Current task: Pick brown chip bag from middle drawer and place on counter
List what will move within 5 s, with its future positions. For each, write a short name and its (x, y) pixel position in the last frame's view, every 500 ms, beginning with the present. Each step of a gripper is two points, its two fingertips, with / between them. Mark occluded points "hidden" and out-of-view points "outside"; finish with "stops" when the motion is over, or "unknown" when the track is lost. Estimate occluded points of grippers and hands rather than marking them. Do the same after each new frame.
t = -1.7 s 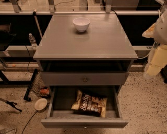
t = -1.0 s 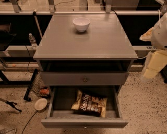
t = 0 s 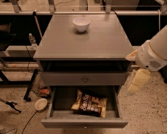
robot gripper: (129, 94)/(126, 58) (125, 100)/(124, 66) (117, 103)/(121, 73) (110, 104)/(118, 77) (108, 106)/(116, 80) (106, 109)/(114, 85) (105, 110)/(112, 87) (102, 111)/(110, 89) (101, 111)/(108, 90) (98, 110)/(105, 90) (95, 110)/(101, 91)

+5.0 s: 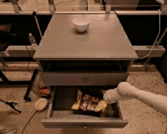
brown chip bag: (90, 104) (90, 104) (90, 104) (90, 104) (89, 105) (88, 105) (88, 105) (88, 104) (88, 103) (88, 102) (88, 99)
robot gripper: (95, 110)/(101, 91) (93, 112)/(98, 93) (92, 112)/(97, 93) (91, 108)/(95, 96) (91, 106)/(94, 98) (91, 105)/(93, 99) (90, 105)/(93, 100) (90, 104)/(92, 100) (90, 103)/(92, 99) (90, 102)/(91, 97) (91, 99)/(92, 95)

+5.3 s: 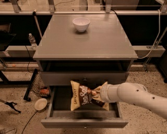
brown chip bag: (89, 96) (89, 93) (93, 87) (97, 79) (100, 73) (103, 66) (105, 56) (104, 41) (103, 33) (103, 31) (104, 30)
robot gripper: (92, 97)/(93, 92) (93, 94)/(94, 89) (97, 89)/(98, 83) (102, 82)/(103, 76) (105, 76)/(106, 70) (107, 68)/(108, 62) (110, 57)/(111, 51) (109, 42)/(111, 36) (108, 33)/(109, 27) (108, 31)/(109, 25) (109, 30)/(110, 24)

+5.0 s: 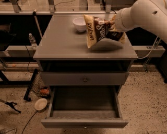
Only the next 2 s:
brown chip bag: (104, 30) (104, 31) (104, 32) (105, 36) (105, 36)
robot gripper: (109, 30)/(110, 24) (109, 30)/(110, 23) (109, 31)/(110, 21) (110, 43)/(112, 5) (111, 43)/(114, 5)

